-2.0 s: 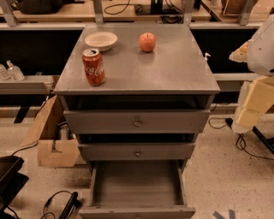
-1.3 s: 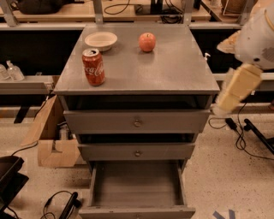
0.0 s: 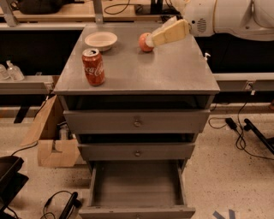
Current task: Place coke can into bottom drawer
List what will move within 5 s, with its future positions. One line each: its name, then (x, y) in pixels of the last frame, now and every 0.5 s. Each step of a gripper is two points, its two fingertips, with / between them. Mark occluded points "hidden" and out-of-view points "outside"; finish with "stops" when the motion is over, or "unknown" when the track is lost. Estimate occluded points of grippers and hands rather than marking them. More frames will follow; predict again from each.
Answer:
red Coca-Cola can: (94, 67) (94, 67) (94, 67) (94, 67) (91, 68) (87, 70) (83, 71) (81, 67) (80, 60) (85, 70) (96, 88)
robot gripper with yellow fingers: (148, 42)/(170, 0) (141, 47)/(164, 6) (120, 63)/(142, 26) (99, 74)/(119, 40) (86, 75)/(104, 47) (78, 73)/(93, 51) (70, 70)/(81, 54) (68, 65)/(79, 50) (64, 58)/(77, 41) (68, 69)/(83, 49) (79, 87)/(94, 67)

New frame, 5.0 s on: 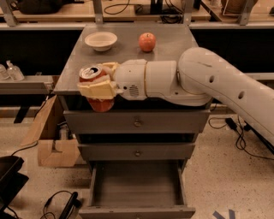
red Coca-Cola can: (96, 88) (97, 114) (97, 140) (98, 159) (100, 165) (99, 172) (102, 180) (109, 181) stops
robot gripper with yellow fingers: (79, 87)/(94, 67) (82, 114)/(94, 95) (85, 141)/(94, 124) (87, 161)/(95, 145) (89, 166)/(98, 151) (89, 173)/(96, 159) (93, 181)/(99, 168) (100, 183)/(107, 170) (103, 183)/(110, 171) (101, 185)/(108, 172) (101, 188)/(108, 174)

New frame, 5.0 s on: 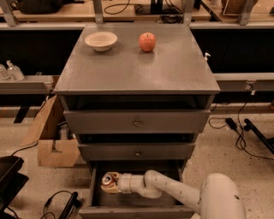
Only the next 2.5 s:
red Coca-Cola can: (110, 183) (114, 184) (115, 185) (116, 185) (115, 186) (117, 189)
robot gripper with yellow fingers: (101, 188)/(108, 174) (105, 188)/(112, 175) (107, 188)/(113, 175) (108, 188)/(114, 176) (107, 189)/(113, 176) (107, 198)/(117, 171)

